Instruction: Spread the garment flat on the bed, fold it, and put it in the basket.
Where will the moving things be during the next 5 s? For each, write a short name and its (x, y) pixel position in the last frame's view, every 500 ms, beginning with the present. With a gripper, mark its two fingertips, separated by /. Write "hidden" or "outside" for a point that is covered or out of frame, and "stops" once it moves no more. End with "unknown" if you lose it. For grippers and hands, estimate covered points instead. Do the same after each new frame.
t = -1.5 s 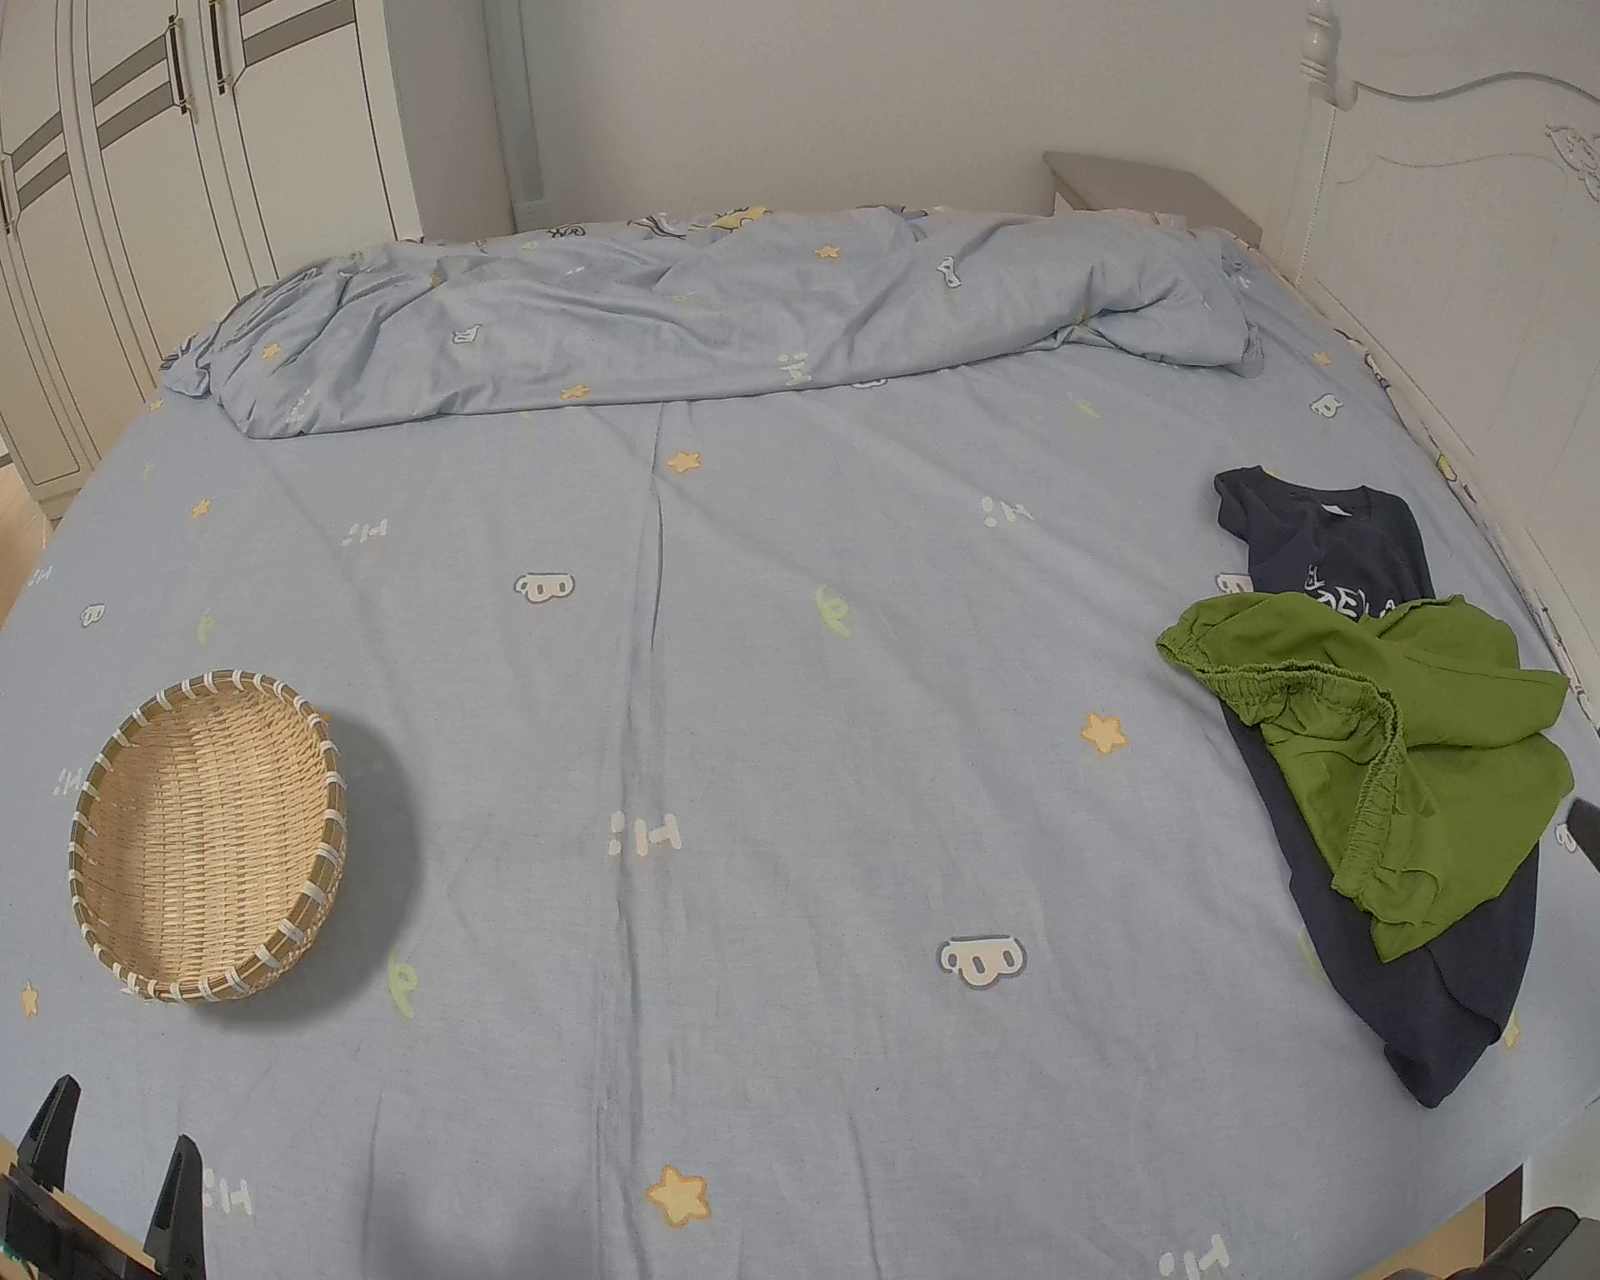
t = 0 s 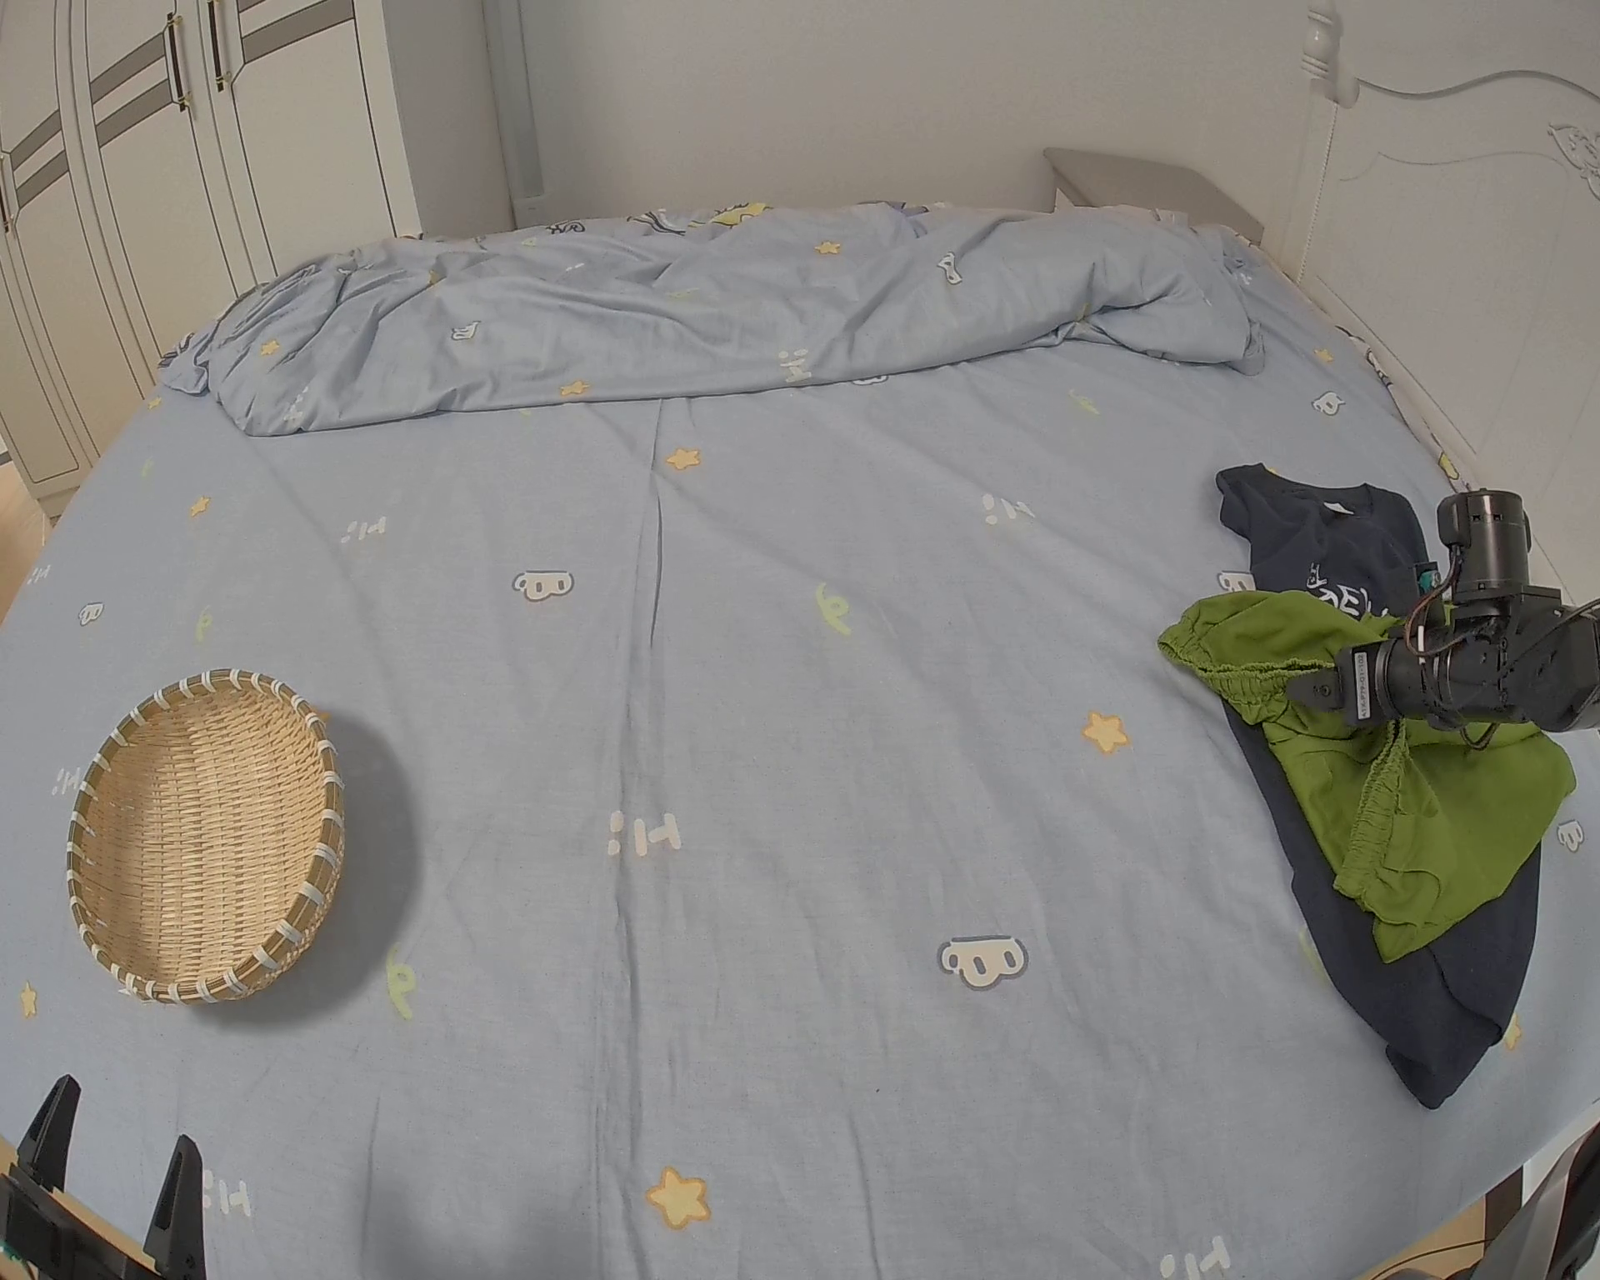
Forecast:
green drawstring shorts: (1395, 750) (1395, 750) (1395, 750) (1395, 750) (1353, 782) (1312, 813) (1270, 845) (1067, 919) (930, 995) (875, 995) (875, 995)
robot's right gripper: (1292, 687)/(1383, 668) (1297, 687)/(1387, 668) (1286, 702)/(1375, 682) (1326, 682)/(1334, 681) (1327, 705)/(1336, 705) (1298, 614)/(1308, 619) (1127, 689)/(1139, 693) (809, 609)/(824, 618) (710, 792)/(730, 794) (613, 902)/(744, 894) (937, 843)/(1043, 849)

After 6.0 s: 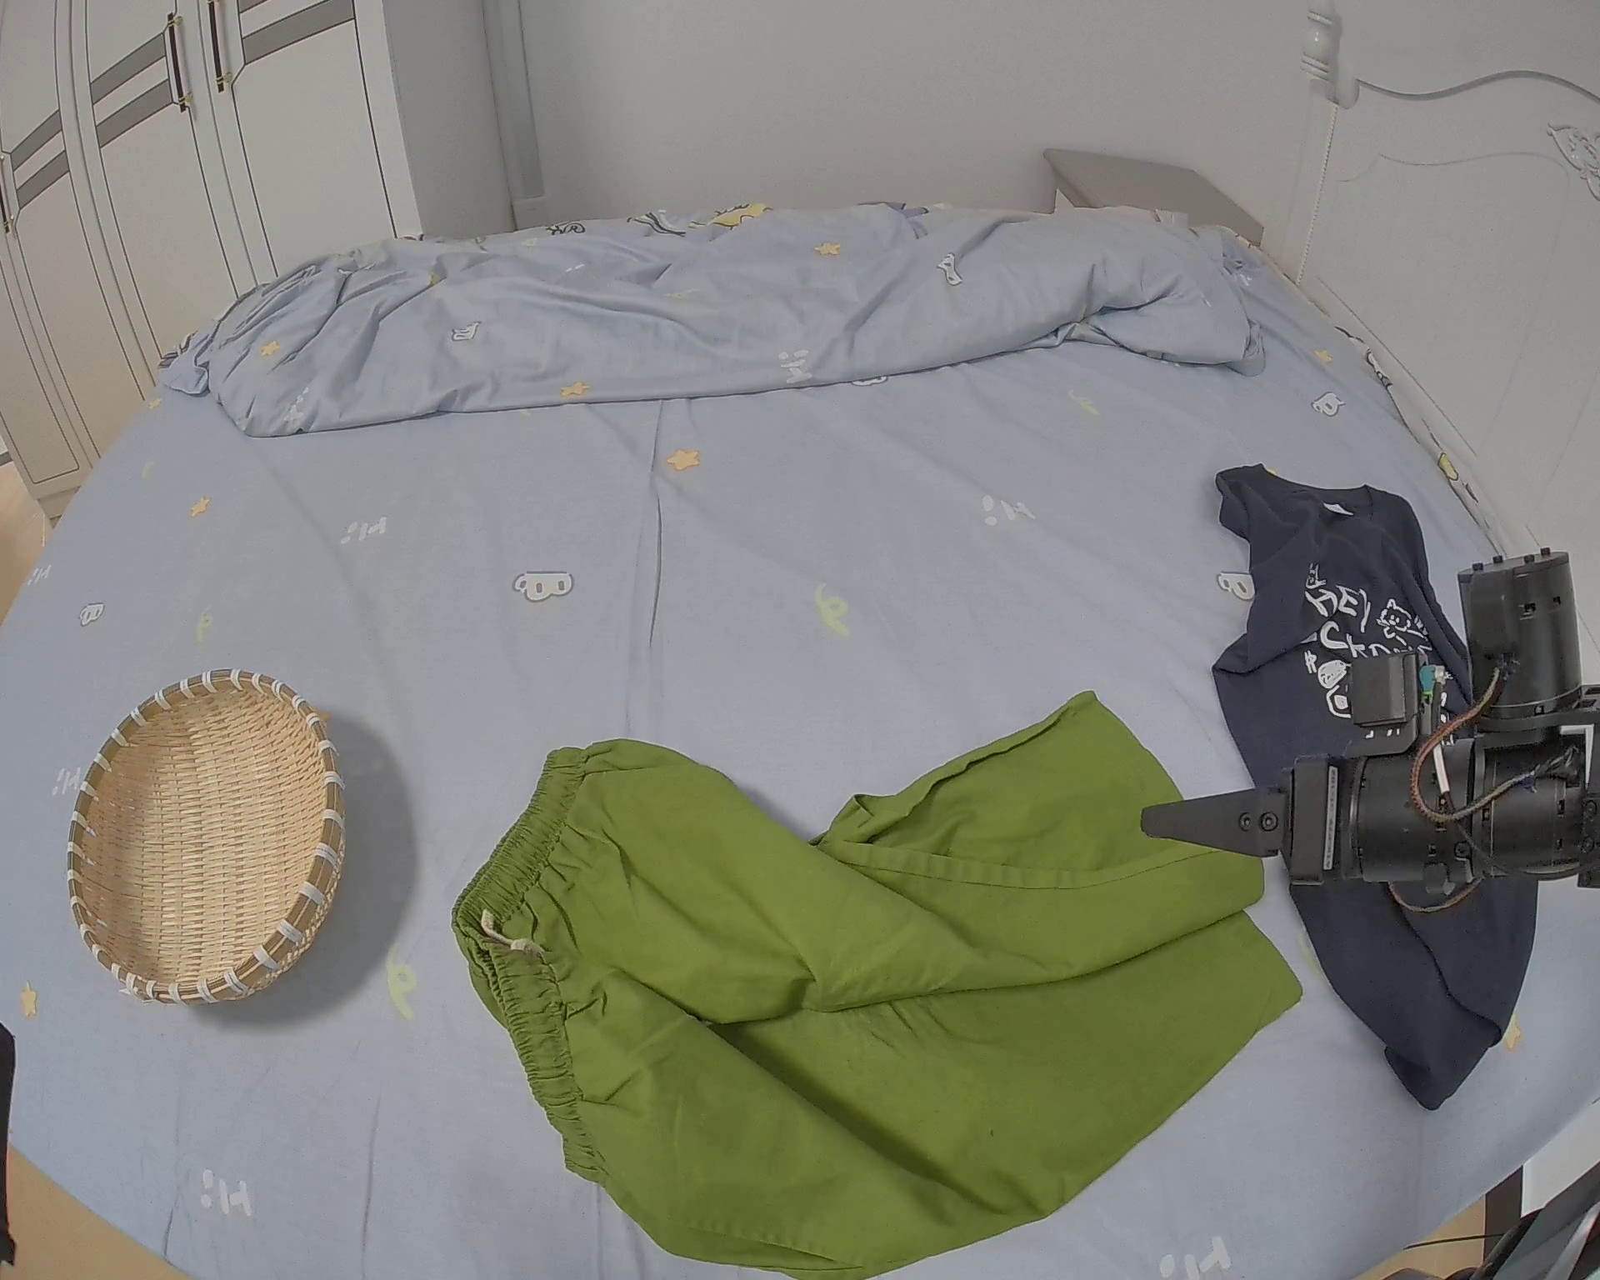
green drawstring shorts: (875, 995) (875, 995) (875, 995) (875, 995) (876, 995) (877, 996) (876, 998) (872, 1003) (862, 1011) (844, 1016) (829, 1015)
robot's left gripper: outside/(2, 1020) (269, 1073)/(303, 1189) (400, 1024)/(477, 1095) (502, 1051)/(583, 1102) (577, 1077)/(654, 1128) (611, 1114)/(687, 1172) (581, 1128)/(648, 1201) (562, 1132)/(620, 1211) (580, 1184)/(585, 1189) (502, 1207)/(508, 1210) (450, 1187)/(455, 1188)
robot's right gripper: (1148, 821)/(1237, 820) (1183, 848)/(1268, 841) (1200, 851)/(1281, 838) (1220, 854)/(1300, 827) (1230, 847)/(1309, 824) (1231, 847)/(1310, 824) (1230, 848)/(1310, 826) (1230, 848)/(1310, 826) (1233, 846)/(1312, 825) (1241, 842)/(1313, 848) (1257, 906)/(1299, 931)

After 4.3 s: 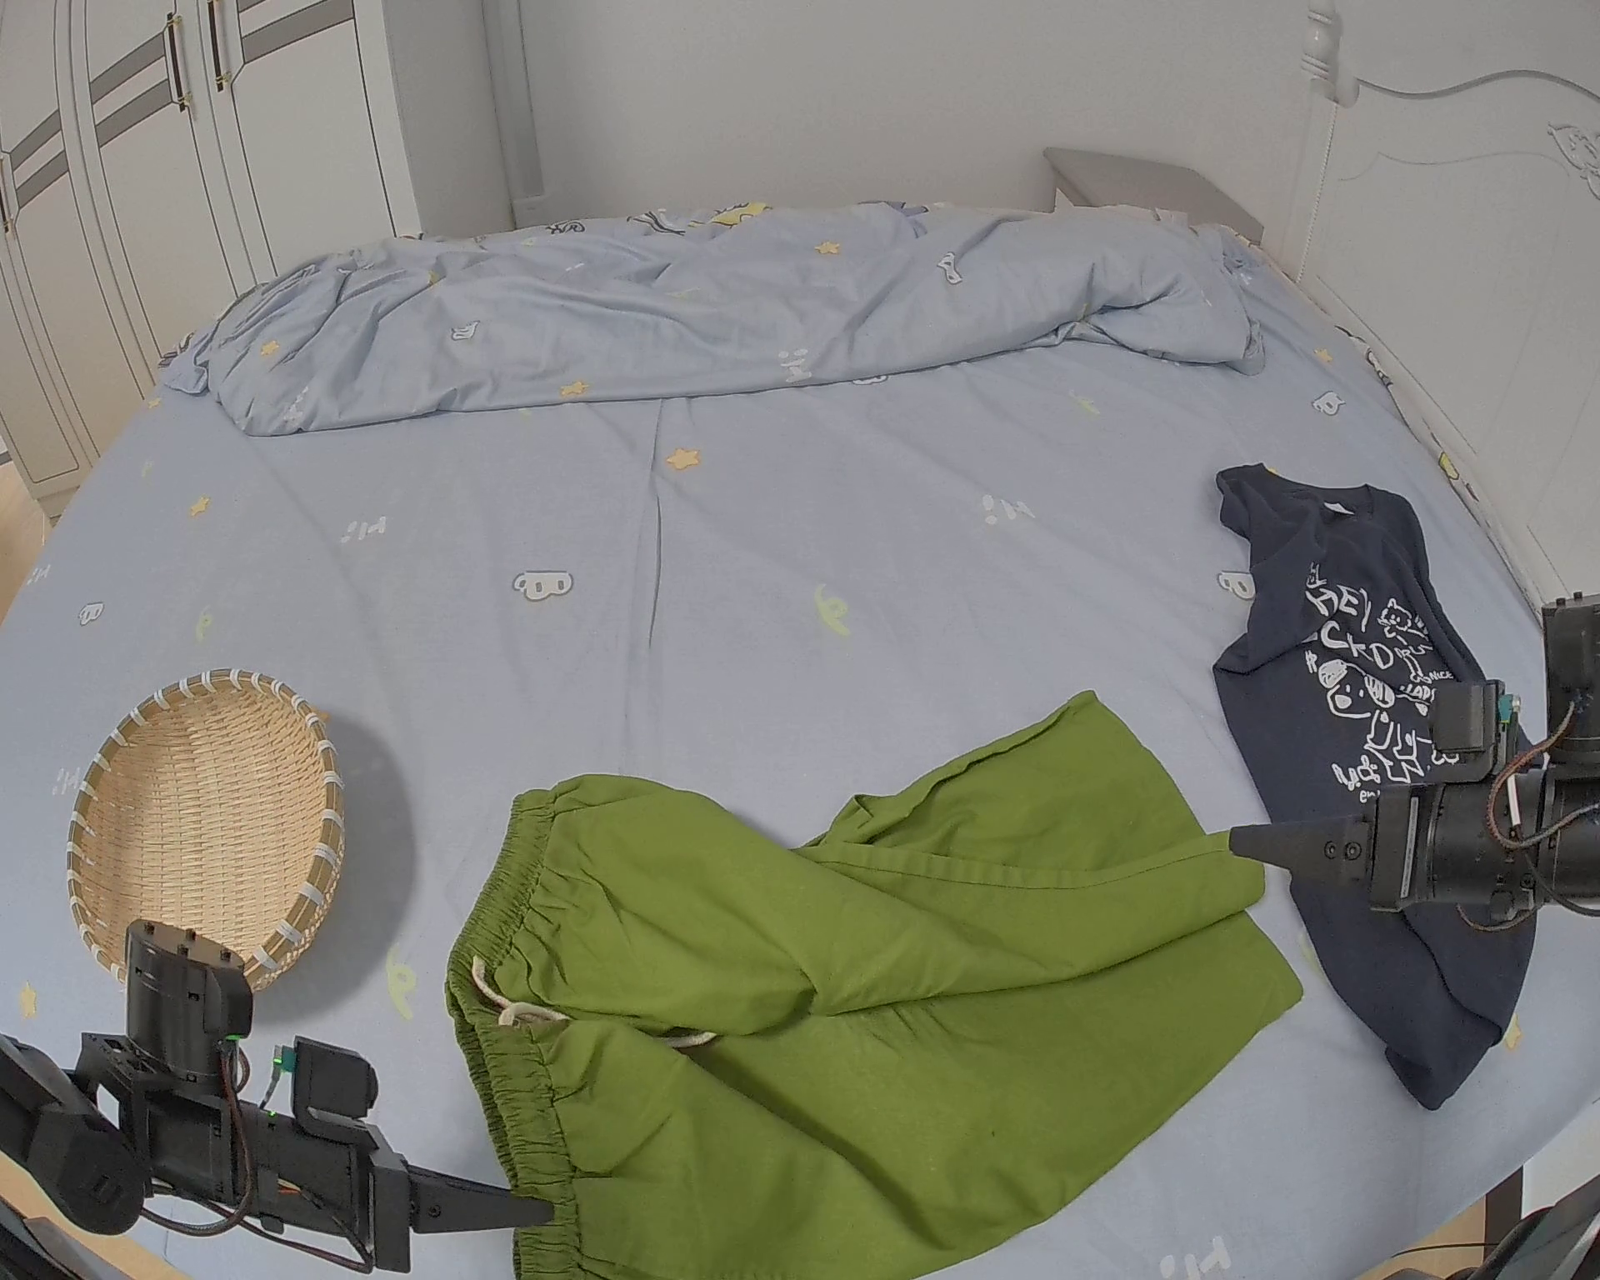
green drawstring shorts: (852, 1017) (830, 1015) (828, 1015) (828, 1015) (828, 1015) (828, 1012) (830, 1025) (828, 1040) (820, 1048) stops
robot's left gripper: (543, 1199)/(549, 1203) (457, 1192)/(463, 1193) (448, 1186)/(453, 1187) (452, 1190)/(457, 1190) (456, 1193)/(461, 1194) (454, 1191)/(459, 1192) (441, 1171)/(447, 1171) (404, 1131)/(409, 1130) (373, 1137)/(378, 1136) (393, 1161)/(398, 1160) (362, 1157)/(421, 1152)
robot's right gripper: (1236, 840)/(1317, 830) (1260, 866)/(1305, 895) (1242, 952)/(1281, 980) (1232, 969)/(1266, 1001) (1220, 990)/(1250, 1020) (1250, 991)/(1253, 993) (1256, 1051)/(1261, 1052) (1259, 1130)/(1264, 1129) (1234, 1174)/(1240, 1173) (1216, 1195)/(1249, 1188) (1199, 1185)/(1267, 1177)

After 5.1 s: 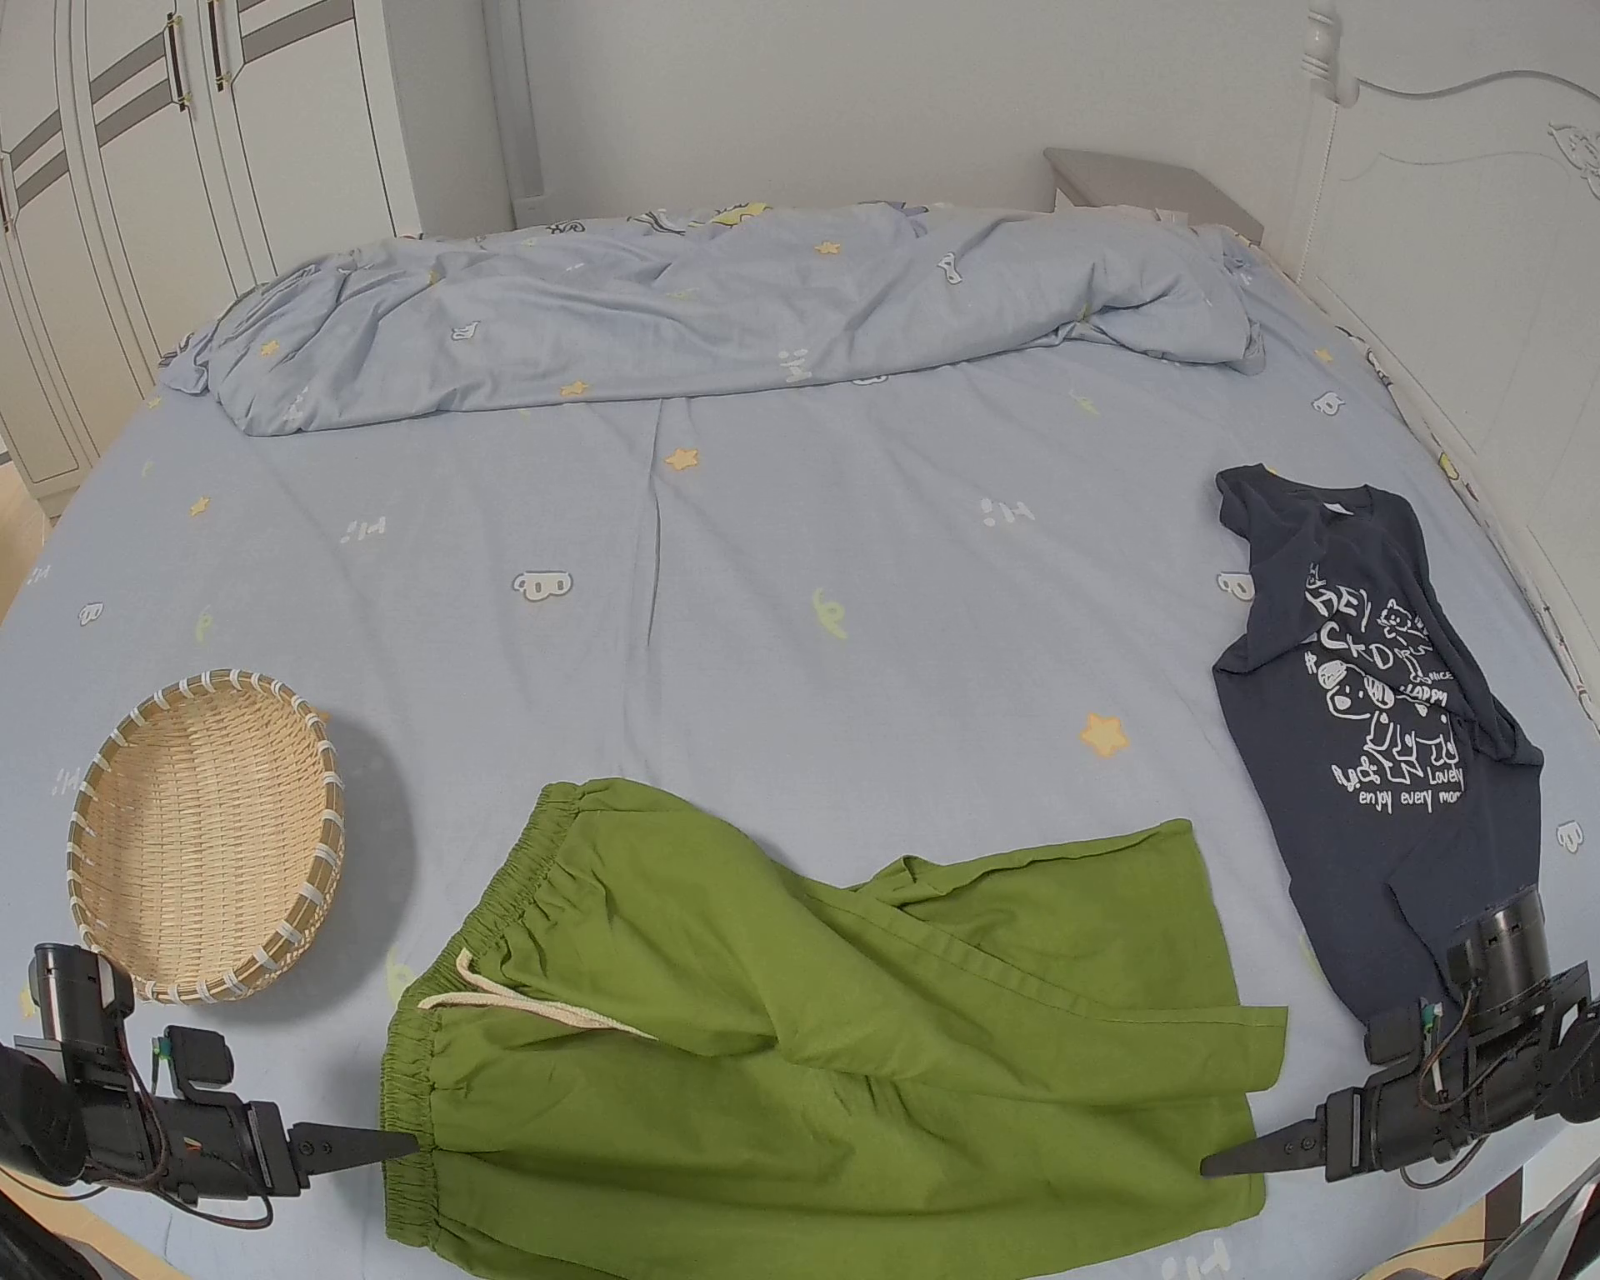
green drawstring shorts: (815, 1058) (815, 1058) (815, 1058) (815, 1058) (815, 1057) (813, 1056) (811, 1054) (810, 1053) (810, 1053) (815, 1034) (823, 1004)
robot's left gripper: (355, 1147)/(413, 1141) (305, 994)/(373, 991) (366, 744)/(438, 714) (499, 781)/(572, 752) (536, 800)/(609, 772) (570, 800)/(585, 794) (557, 786)/(565, 783) (552, 780)/(559, 777) (551, 778)/(559, 775) (551, 776)/(558, 773) (530, 755)/(537, 751)
robot's right gripper: (1205, 1170)/(1271, 1165) (1293, 1001)/(1350, 1003) (1316, 812)/(1373, 829) (1297, 819)/(1356, 838) (1290, 827)/(1350, 846) (1284, 835)/(1344, 854) (1281, 907)/(1341, 924) (1218, 1016)/(1283, 1014) (1200, 1050)/(1266, 1047) (1242, 1040)/(1246, 1040) (1265, 936)/(1270, 937)

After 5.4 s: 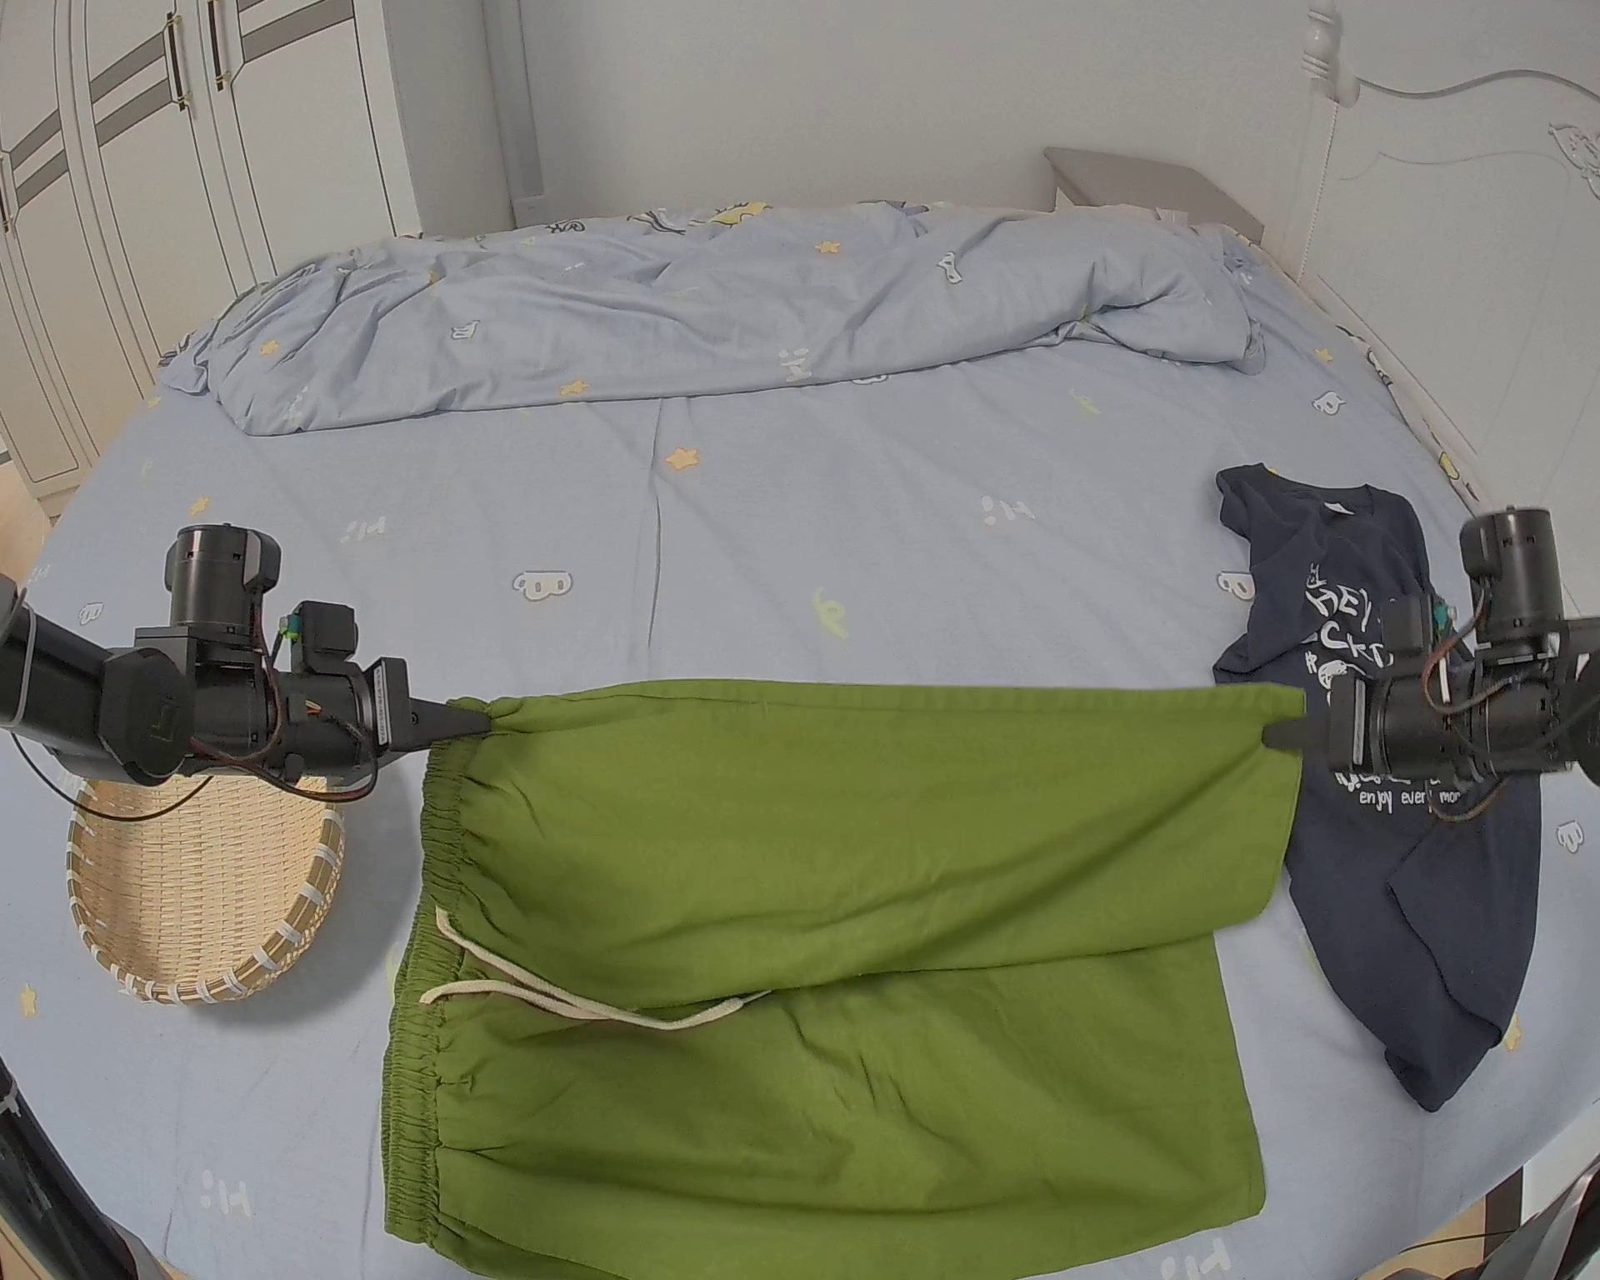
green drawstring shorts: (830, 980) (823, 947) (816, 932) (812, 926) (804, 923) (809, 931) stops
robot's left gripper: (474, 722)/(482, 718) (416, 699)/(424, 696) (412, 680)/(420, 677) (411, 678)/(419, 675) (396, 676)/(404, 672) (391, 686)/(434, 667) (404, 664)/(482, 631) (371, 759)/(450, 721) (366, 1082)/(447, 1063) (395, 1160)/(472, 1146) (382, 1154)/(459, 1138)
robot's right gripper: (1270, 734)/(1276, 734) (1189, 615)/(1195, 616) (1147, 561)/(1153, 562) (1111, 546)/(1117, 547) (1079, 539)/(1085, 539) (1060, 551)/(1090, 552) (1038, 545)/(1128, 551) (1101, 670)/(1193, 692) (1201, 851)/(1278, 871) (1236, 871)/(1306, 887) (1237, 876)/(1307, 890)

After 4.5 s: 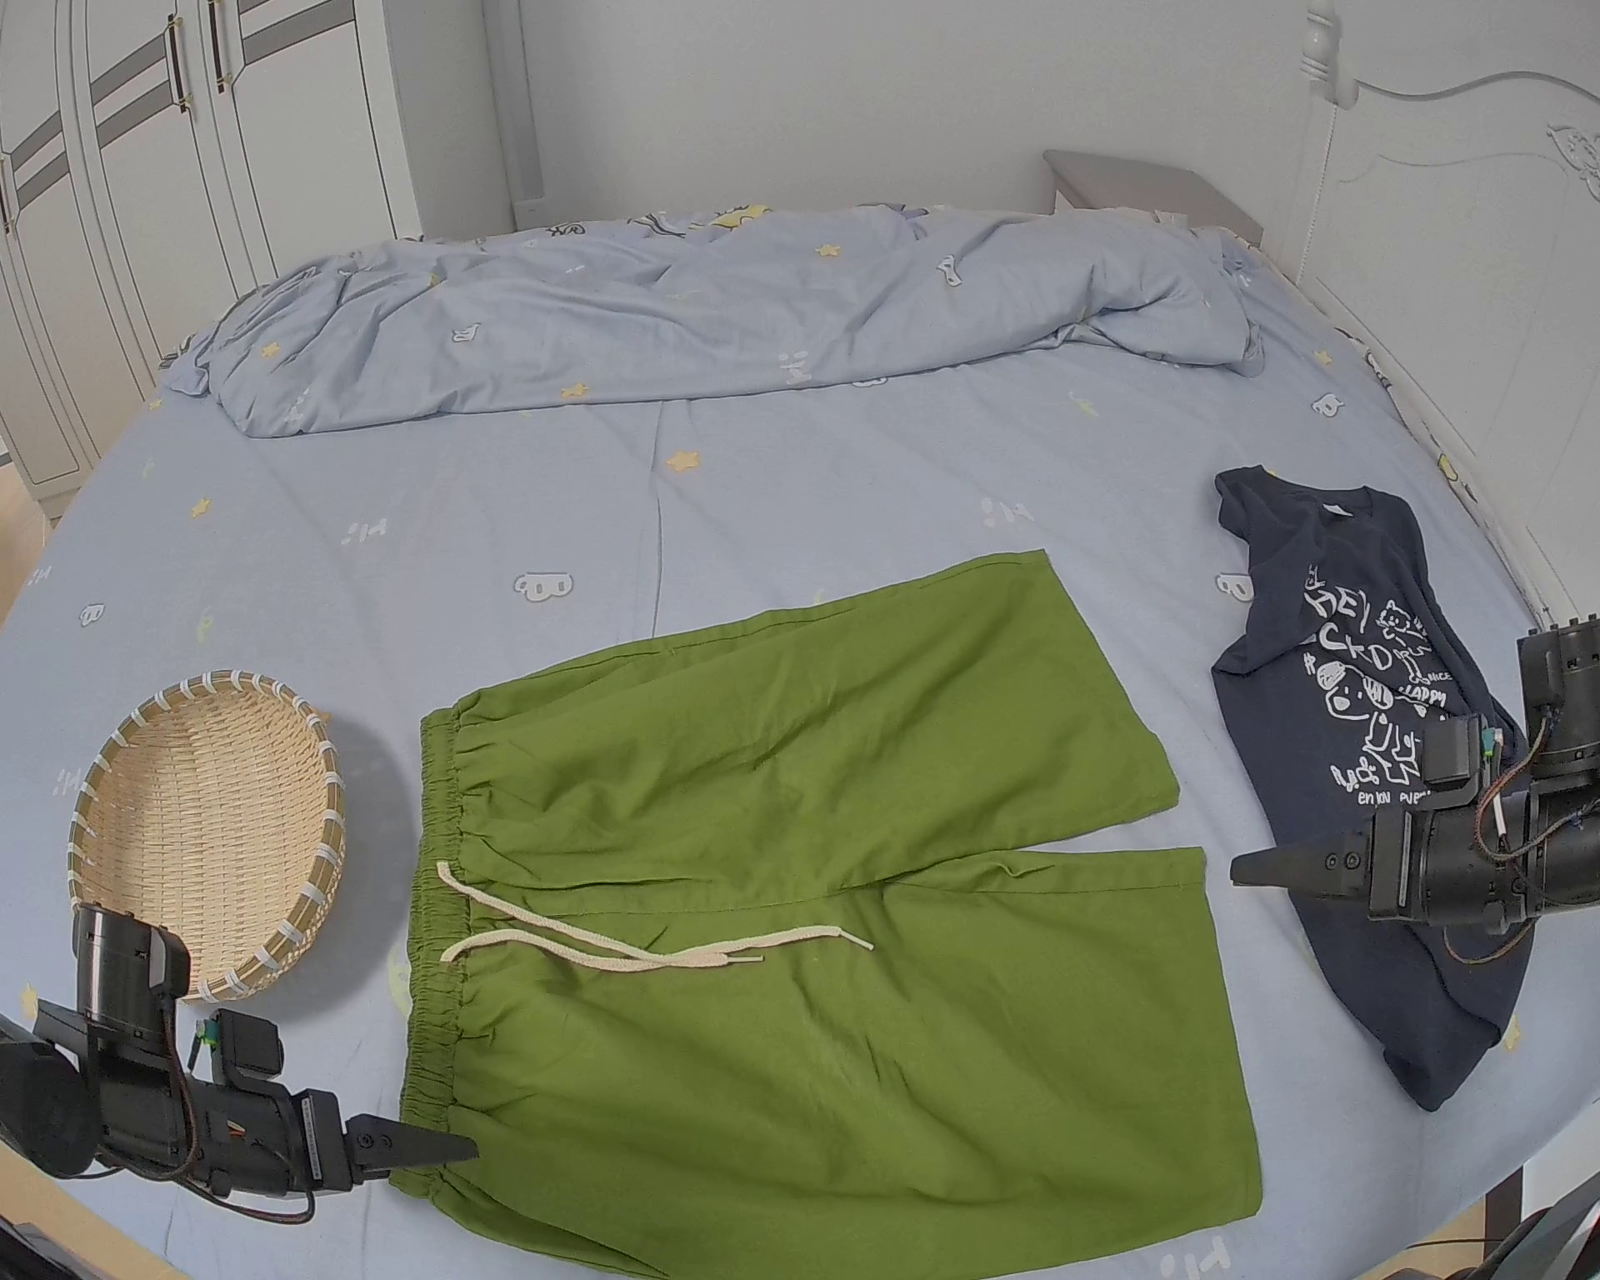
robot's left gripper: (395, 1160)/(472, 1146) (382, 1154)/(459, 1138) (403, 1161)/(482, 1148) (431, 1159)/(500, 1146) (442, 1179)/(450, 1178) (415, 1162)/(422, 1159) stops
robot's right gripper: (1236, 871)/(1306, 887) (1237, 876)/(1307, 890) (1237, 877)/(1307, 892) (1236, 880)/(1307, 894) (1238, 886)/(1308, 900) (1225, 1058)/(1287, 1060) (1199, 1198)/(1254, 1188) (1168, 1218)/(1221, 1204) (1184, 1208)/(1221, 1206) (1222, 1204)/(1226, 1204) (1236, 1200)/(1239, 1200)

